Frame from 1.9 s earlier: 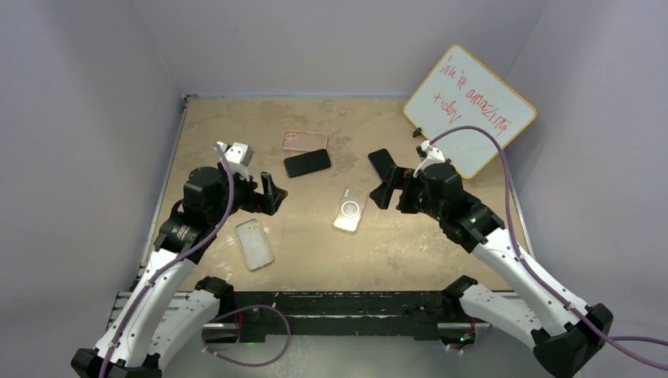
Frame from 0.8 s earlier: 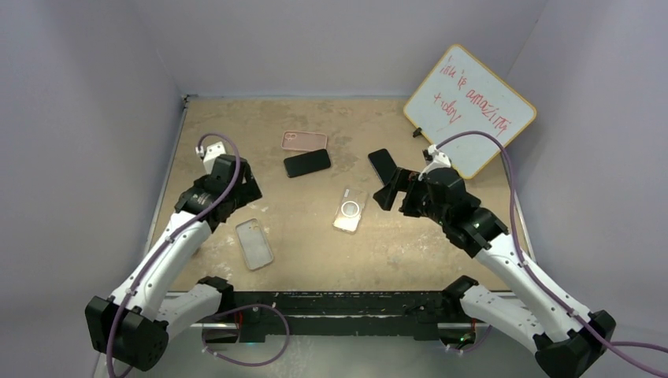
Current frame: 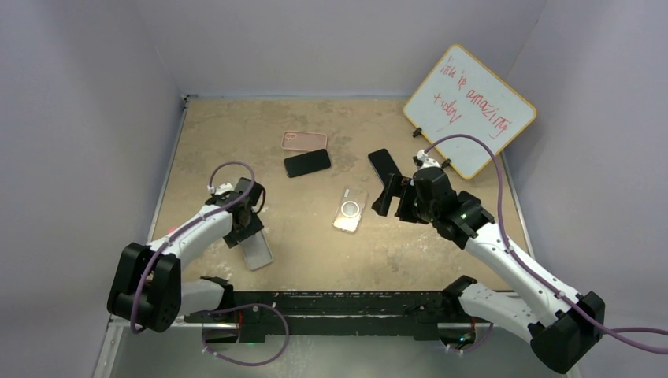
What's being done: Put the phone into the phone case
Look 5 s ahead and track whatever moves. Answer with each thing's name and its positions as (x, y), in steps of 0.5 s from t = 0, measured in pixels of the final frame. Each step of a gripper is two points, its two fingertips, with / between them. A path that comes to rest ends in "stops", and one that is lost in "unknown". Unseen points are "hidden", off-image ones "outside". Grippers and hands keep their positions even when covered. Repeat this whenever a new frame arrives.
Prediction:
grey phone case: (255, 244) (259, 242) (261, 241) (291, 241) (330, 247) stops
black phone: (386, 168) (386, 168) (386, 168) (386, 168) (386, 168) (386, 168) (386, 168) (386, 168) (389, 171) (392, 182) (370, 203)
robot's left gripper: (236, 241)/(252, 231) (244, 239)/(245, 238) (249, 239)/(250, 239) (275, 234)/(276, 234) (312, 240)/(327, 239) (298, 196)/(326, 200) (279, 196)/(309, 208) (278, 194)/(307, 208) (275, 193)/(305, 206) (273, 192)/(303, 204) (264, 188)/(296, 198)
robot's right gripper: (374, 205)/(402, 210) (377, 203)/(405, 208) (378, 202)/(407, 208) (377, 203)/(406, 208) (386, 191)/(414, 195) (378, 169)/(405, 167) (377, 168)/(401, 162) (377, 172)/(398, 166) (379, 173)/(398, 169) (386, 190)/(406, 189) (358, 205)/(379, 203)

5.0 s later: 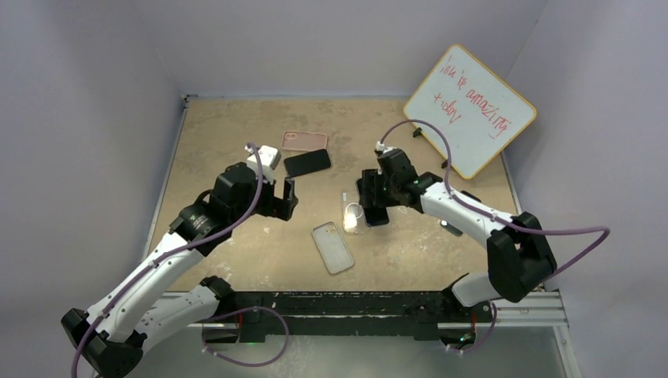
black phone: (373, 202) (338, 232) (335, 238) (332, 244) (331, 247) (331, 247) (332, 246) (332, 246) (330, 247) stops
robot's left gripper: (266, 188)/(297, 199) (254, 187)/(287, 195) (252, 187)/(285, 194) (252, 187)/(285, 194) (252, 187)/(285, 194) (262, 193)/(290, 198) (300, 228)/(315, 230) (309, 240)/(318, 239) (310, 241)/(318, 241) (306, 242)/(315, 242) (309, 245)/(313, 245)
robot's right gripper: (362, 202)/(383, 200) (330, 232)/(349, 228) (321, 247)/(340, 244) (322, 245)/(341, 240) (319, 246)/(342, 240) (322, 241)/(344, 236) (343, 241)/(356, 239) (341, 245)/(349, 244) (332, 250)/(340, 249) stops

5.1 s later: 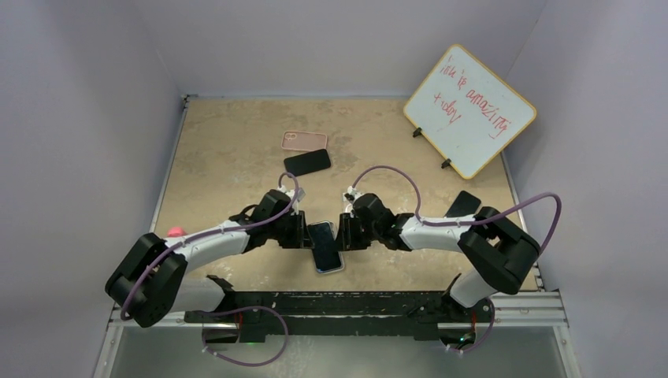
grey phone case: (326, 247) (328, 247) (326, 249) (325, 249) (324, 249) (323, 248) (322, 248) (319, 247) (319, 247) (324, 228) (329, 215)
black phone: (326, 247) (328, 247) (326, 247) (325, 247) (324, 247) (323, 247) (322, 247) (319, 246) (319, 247) (324, 228) (329, 215)
robot's left gripper: (311, 245)/(314, 245) (315, 247)/(319, 247) (312, 243)/(318, 243) (313, 246)/(316, 246) (305, 240)/(313, 239) (306, 246)/(312, 245) (308, 247)/(312, 247) (308, 249)/(311, 248) (309, 250)/(312, 249) (307, 220)/(326, 222) (306, 209)/(321, 220)
robot's right gripper: (332, 248)/(340, 248) (333, 248)/(339, 248) (333, 248)/(337, 247) (331, 247)/(336, 247) (330, 247)/(336, 247) (326, 246)/(336, 245) (321, 243)/(331, 244) (319, 242)/(326, 243) (321, 246)/(322, 246) (327, 228)/(328, 228) (332, 213)/(333, 212)

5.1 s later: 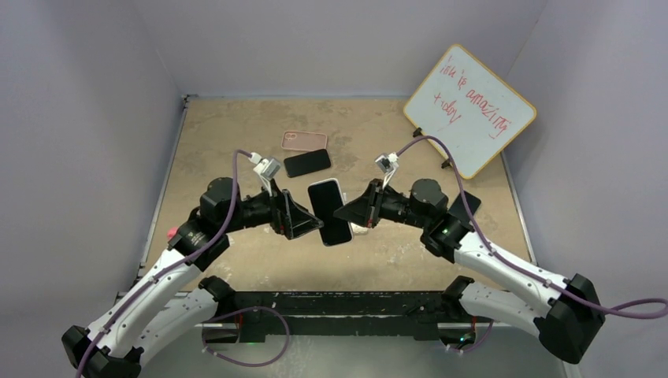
grey phone case: (330, 212) (333, 213) (331, 220) (330, 224) (331, 217) (332, 200) (332, 198) (331, 210) (330, 222) (330, 229) (329, 237)
black phone: (330, 213) (333, 214) (331, 221) (330, 225) (331, 218) (332, 200) (332, 198) (331, 210) (330, 222) (330, 230) (329, 238)
robot's left gripper: (309, 210)/(322, 221) (319, 206)/(324, 219) (319, 199)/(316, 213) (314, 203)/(314, 204) (315, 201)/(317, 208) (321, 215)/(323, 220) (325, 221)/(326, 222) (319, 208)/(326, 211) (323, 207)/(324, 208) (322, 218)/(323, 220) (323, 224)/(324, 225)
robot's right gripper: (335, 211)/(336, 211) (339, 213)/(339, 212) (336, 219)/(336, 218) (337, 223)/(336, 222) (336, 219)/(336, 218) (337, 195)/(337, 195) (337, 193)/(337, 193) (335, 212)/(335, 211) (336, 218)/(336, 217) (331, 212)/(334, 206) (331, 209)/(331, 209)

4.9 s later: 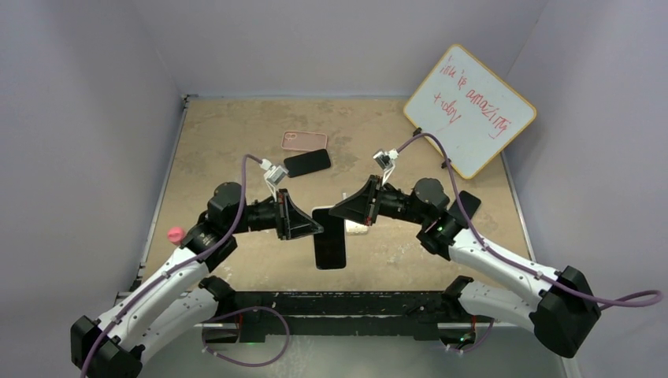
grey phone case: (329, 237) (329, 235) (315, 236) (311, 236) (307, 238) stops
black phone: (329, 238) (329, 236) (315, 236) (311, 235) stops
robot's left gripper: (322, 225)/(323, 226) (322, 225)/(323, 226) (309, 226)/(312, 226) (305, 224)/(308, 223) (294, 227)/(303, 225) (280, 201)/(303, 202) (275, 200)/(299, 207) stops
robot's right gripper: (330, 210)/(330, 209) (332, 211)/(338, 208) (341, 211)/(357, 208) (344, 214)/(363, 213) (344, 216)/(365, 218) (359, 212)/(385, 224) (404, 198)/(430, 215) (436, 209)/(460, 227) (447, 207)/(468, 226) stops

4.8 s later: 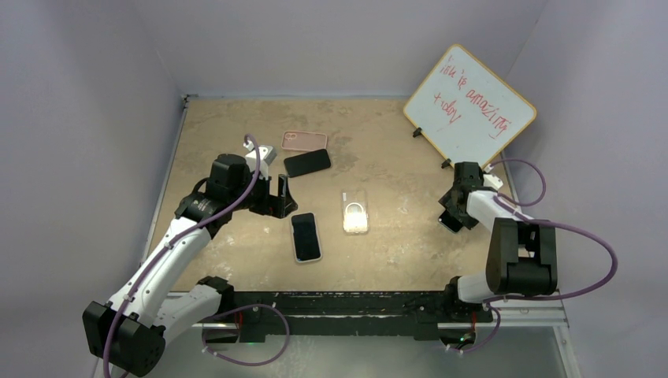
black phone with silver edge: (459, 211) (433, 212) (408, 217) (405, 218) (406, 218) (405, 218) (399, 216) (379, 209) (362, 204) (351, 200) (354, 204)
robot's right gripper: (448, 208)/(464, 223) (427, 209)/(445, 222) (393, 219)/(413, 228) (393, 221)/(420, 229) (394, 218)/(420, 224) (394, 214)/(415, 219) (391, 217)/(412, 220) (369, 209)/(389, 211) (345, 201)/(364, 200) (340, 200)/(360, 198) (343, 206)/(363, 203)

